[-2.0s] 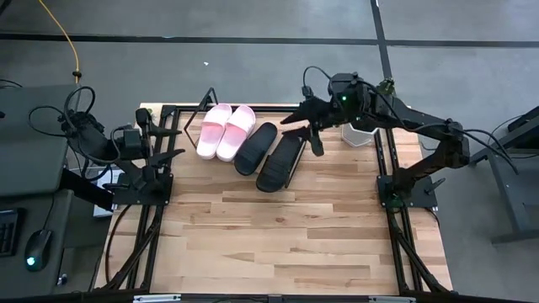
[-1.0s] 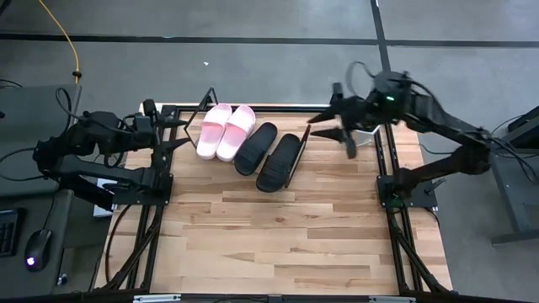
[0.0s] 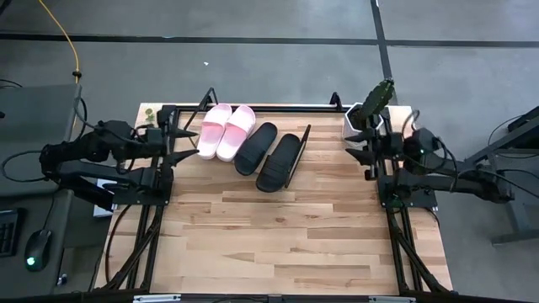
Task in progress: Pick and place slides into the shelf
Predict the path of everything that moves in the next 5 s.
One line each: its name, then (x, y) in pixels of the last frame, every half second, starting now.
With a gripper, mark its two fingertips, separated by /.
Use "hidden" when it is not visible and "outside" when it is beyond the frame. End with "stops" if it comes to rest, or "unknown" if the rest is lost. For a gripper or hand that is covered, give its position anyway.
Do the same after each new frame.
robot's left gripper: (199, 135)/(201, 149) (187, 139)/(187, 153) (188, 144)/(188, 157) (192, 148)/(192, 161) (200, 150)/(201, 161) (205, 151)/(206, 162) (208, 153)/(209, 164) (211, 159)/(211, 170) stops
robot's right gripper: (344, 147)/(343, 138) (358, 152)/(357, 143) (354, 158)/(353, 150) (353, 159)/(352, 151) (347, 161)/(346, 153) (346, 162)/(345, 154) (342, 164)/(341, 156) (339, 168)/(337, 161) (335, 171)/(334, 164) (332, 166)/(332, 159) (332, 174)/(332, 167)

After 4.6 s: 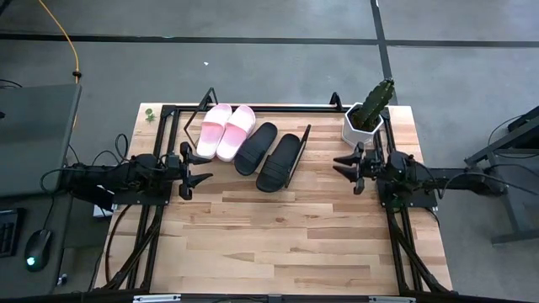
robot's right gripper: (332, 166)/(332, 160) (331, 175)/(332, 168) (331, 182)/(331, 175) stops

